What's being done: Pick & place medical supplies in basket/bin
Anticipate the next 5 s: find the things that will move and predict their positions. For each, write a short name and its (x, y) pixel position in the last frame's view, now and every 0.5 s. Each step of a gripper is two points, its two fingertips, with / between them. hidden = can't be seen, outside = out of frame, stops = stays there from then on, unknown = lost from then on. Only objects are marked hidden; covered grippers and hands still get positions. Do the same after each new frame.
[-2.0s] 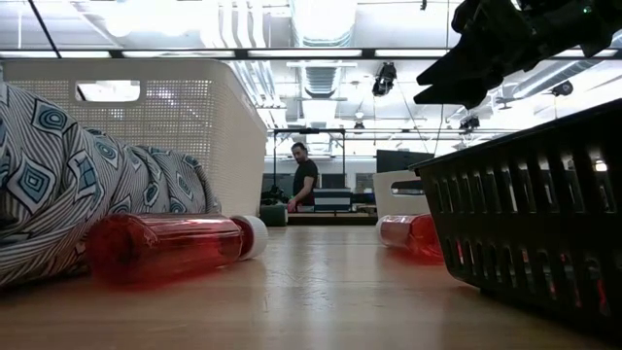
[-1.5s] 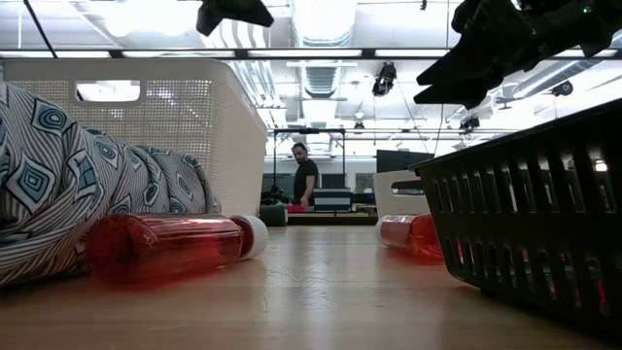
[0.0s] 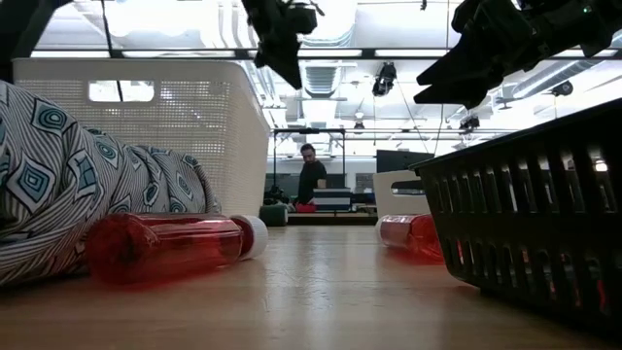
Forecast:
large white mesh basket: (143, 148) (148, 147) (153, 147) (153, 147) (153, 147) (153, 147) (153, 147) (153, 147) (163, 147) (192, 147) (220, 147)
dark green bandage roll: (273, 215) (276, 215) (278, 215) (278, 215) (278, 215) (278, 215) (278, 215) (278, 215) (286, 215) (307, 215) (330, 215)
robot's left gripper: (292, 85)/(292, 85) (288, 131)/(288, 131) (279, 74)/(279, 74) (239, 37)/(239, 37) (162, 85)/(162, 85) (170, 119)/(170, 119) (145, 92)/(145, 92) (104, 99)/(104, 99) (108, 114)/(108, 114) (146, 122)/(146, 122) (174, 127)/(174, 127)

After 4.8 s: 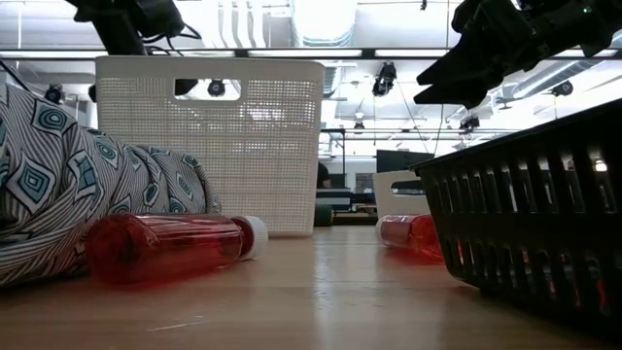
large white mesh basket: (210, 147) (235, 146) (257, 146) (268, 146) (270, 146) (270, 146) (252, 146) (219, 146) (176, 146) (146, 147) (139, 147)
dark green bandage roll: (319, 215) (347, 215) (370, 215) (382, 215) stops
robot's left gripper: (162, 127)/(162, 127) (194, 130)/(194, 130) (217, 130)/(217, 130) (222, 129)/(223, 129) (230, 84)/(230, 84) (266, 118)/(266, 118) (227, 138)/(227, 138) (176, 123)/(176, 123) (141, 128)/(141, 128) (110, 125)/(110, 125) (178, 71)/(178, 71)

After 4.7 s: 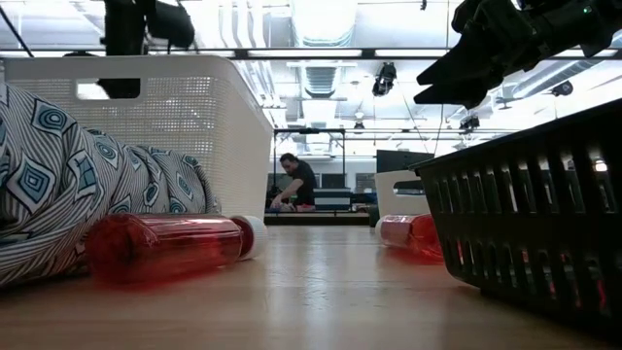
robot's left gripper: (125, 116)/(125, 116) (186, 31)/(186, 31) (154, 3)/(154, 3) outside outside outside outside outside (145, 38)/(145, 38) (142, 45)/(142, 45) (142, 45)/(142, 45)

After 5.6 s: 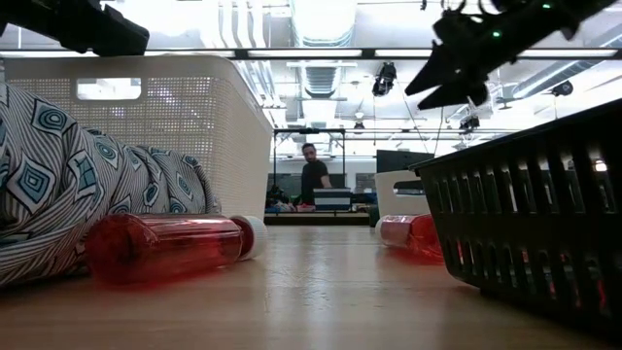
black slotted basket: (535, 214) (535, 214) (535, 214) (535, 214) (535, 214) (535, 214) (540, 199) (524, 205) (511, 216) stops
robot's right gripper: (404, 95)/(416, 108) (383, 138)/(389, 143) (376, 169)/(376, 167) (378, 194)/(377, 193) (381, 209)/(380, 206) (378, 211)/(377, 207) (380, 214)/(379, 211) (378, 214)/(376, 216) (382, 218)/(381, 218) (381, 212)/(381, 213) (377, 164)/(382, 169)

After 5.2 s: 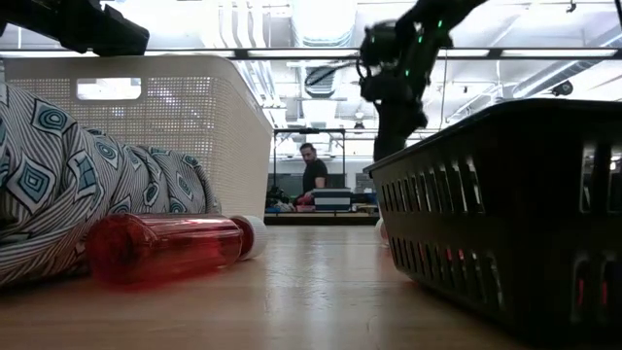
robot's right gripper: (379, 149)/(385, 153) (389, 115)/(402, 122) (411, 135)/(428, 140) (421, 170)/(438, 173) (425, 197)/(442, 201) (423, 196)/(441, 200) (416, 194)/(439, 200) (415, 193)/(437, 199) (402, 150)/(424, 156) (396, 105)/(424, 116) (449, 87)/(487, 102)

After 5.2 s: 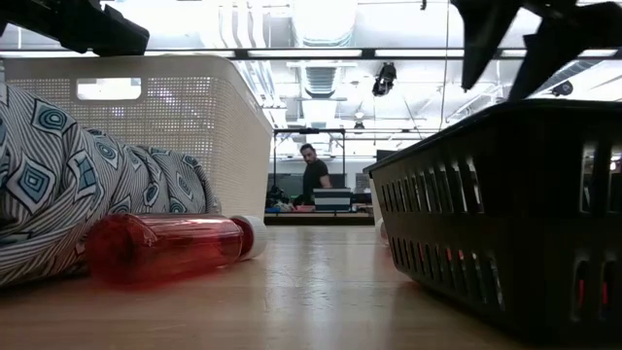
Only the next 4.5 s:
red translucent bottle: (579, 282) (579, 282) (579, 282) (579, 282) (579, 282) (579, 282) hidden hidden hidden (569, 161)
robot's right gripper: (469, 92)/(510, 108) (487, 147)/(535, 153) (489, 178)/(540, 180) (483, 198)/(532, 200) (485, 235)/(535, 239) (487, 243)/(534, 247) (490, 244)/(526, 247) (492, 243)/(518, 245) (492, 237)/(518, 240) (483, 197)/(508, 203)

